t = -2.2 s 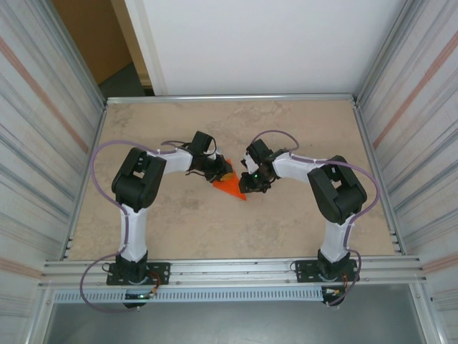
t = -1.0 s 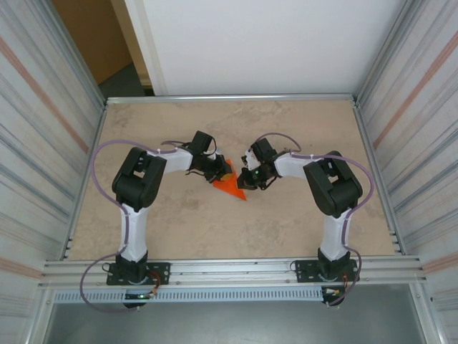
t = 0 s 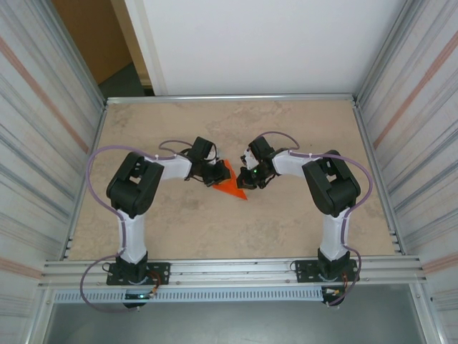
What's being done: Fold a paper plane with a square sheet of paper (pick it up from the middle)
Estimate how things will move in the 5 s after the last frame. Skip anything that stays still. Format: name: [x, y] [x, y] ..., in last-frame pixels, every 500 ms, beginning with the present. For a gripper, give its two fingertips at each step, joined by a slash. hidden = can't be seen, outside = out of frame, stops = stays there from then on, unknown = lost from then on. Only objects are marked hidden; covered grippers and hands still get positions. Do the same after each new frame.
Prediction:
orange folded paper: [225, 178] [225, 178] [225, 178] [225, 178] [225, 178] [225, 179] [226, 180] [226, 180] [226, 180] [227, 157] [228, 142]
robot's left gripper: [229, 179]/[230, 179] [210, 167]/[211, 166] [218, 163]/[219, 163] [223, 175]/[223, 174] [223, 175]/[223, 175] [223, 175]/[223, 175] [223, 175]/[223, 175] [217, 166]/[224, 160] [207, 176]/[214, 168] [206, 160]/[213, 151] [220, 152]/[226, 144]
robot's right gripper: [238, 188]/[238, 188] [239, 188]/[239, 188] [239, 188]/[239, 188] [238, 187]/[239, 187] [234, 180]/[236, 181] [235, 190]/[236, 190] [251, 201]/[251, 202] [241, 175]/[247, 176] [232, 177]/[235, 177] [235, 159]/[235, 159] [238, 137]/[238, 137]

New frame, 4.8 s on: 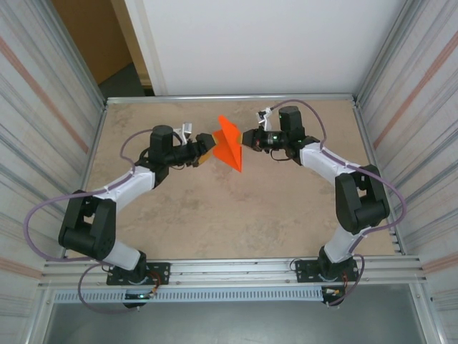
orange folded paper: [228, 143] [229, 139] [229, 135] [224, 134] [215, 136] [207, 137] [202, 146] [211, 158] [219, 165] [221, 171] [221, 169]
robot's left gripper: [211, 153]/[219, 144] [228, 147]/[232, 142] [233, 143]/[235, 140] [234, 142]/[234, 142] [229, 146]/[229, 146] [215, 143]/[215, 143] [201, 162]/[201, 162] [208, 171]/[209, 171] [214, 177]/[217, 179] [233, 181]/[241, 183] [208, 171]/[216, 169]
robot's right gripper: [238, 140]/[238, 140] [237, 134]/[237, 134] [238, 131]/[238, 131] [239, 130]/[240, 131] [258, 130]/[262, 135] [272, 137]/[279, 142] [280, 146]/[287, 151] [284, 149]/[291, 155] [286, 149]/[293, 155] [287, 150]/[295, 157] [279, 151]/[288, 158]

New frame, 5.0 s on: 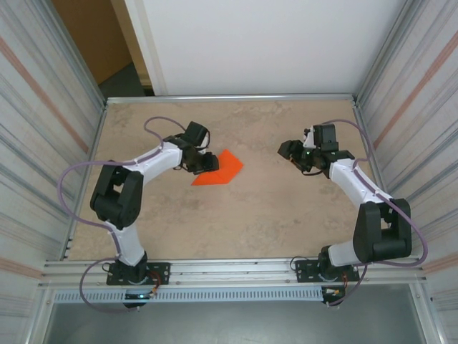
orange folded paper: [221, 169] [221, 171] [235, 174] [237, 174] [238, 175] [237, 175] [237, 175] [237, 174] [242, 170] stops
robot's left gripper: [208, 171]/[216, 169] [209, 173]/[216, 171] [225, 180]/[231, 176] [229, 182]/[233, 178] [229, 181]/[233, 178] [229, 182]/[233, 178] [229, 181]/[233, 177] [225, 179]/[232, 174] [227, 173]/[242, 176] [234, 182]/[245, 191] [237, 181]/[243, 188]
robot's right gripper: [279, 151]/[288, 158] [271, 156]/[280, 163] [257, 166]/[265, 175] [246, 182]/[253, 188] [247, 181]/[252, 186] [245, 178]/[249, 181] [244, 177]/[246, 180] [246, 177]/[246, 177] [249, 173]/[249, 173] stops

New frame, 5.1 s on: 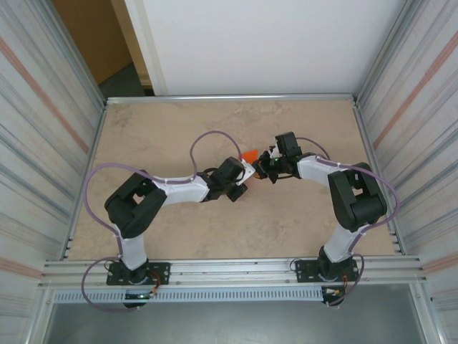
orange folded paper: [244, 168] [248, 171] [251, 175] stops
robot's left gripper: [238, 182]/[243, 187] [241, 184]/[242, 185] [244, 188]/[244, 188] [246, 184]/[246, 184] [248, 186]/[248, 186] [248, 185]/[248, 185] [248, 186]/[248, 186] [248, 186]/[248, 186] [248, 186]/[249, 185] [246, 186]/[249, 185] [241, 185]/[246, 184]
robot's right gripper: [249, 171]/[249, 171] [251, 166]/[256, 174] [271, 158]/[278, 168] [271, 165]/[280, 175] [259, 172]/[270, 179] [253, 172]/[265, 178] stops

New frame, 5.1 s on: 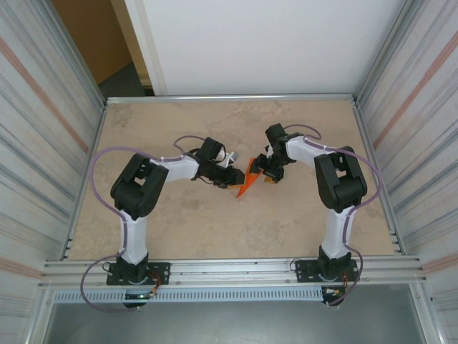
robot's right gripper: [253, 176]/[265, 181] [253, 176]/[265, 181] [252, 176]/[265, 181] [252, 175]/[264, 181] [253, 176]/[265, 181] [254, 176]/[264, 180] [252, 168]/[258, 171] [243, 171]/[247, 172] [246, 173]/[249, 174] stops

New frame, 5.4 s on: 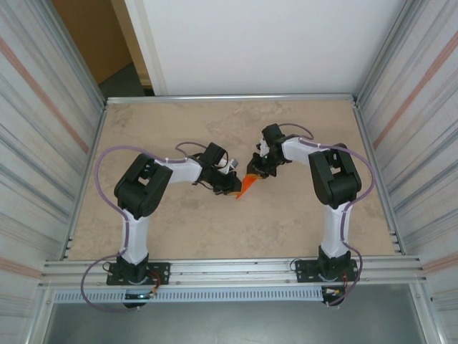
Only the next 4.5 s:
robot's left gripper: [241, 192]/[242, 192] [238, 182]/[240, 181] [250, 184]/[250, 184] [249, 187]/[249, 187] [246, 190]/[246, 190] [240, 200]/[240, 200] [234, 197]/[234, 197] [242, 191]/[242, 191] stops
robot's right gripper: [248, 174]/[252, 176] [249, 174]/[252, 175] [250, 175]/[252, 176] [251, 176]/[252, 176] [251, 176]/[252, 176] [251, 176]/[251, 176] [248, 177]/[248, 178] [244, 178]/[245, 178] [251, 164]/[254, 166] [251, 168]/[254, 169]

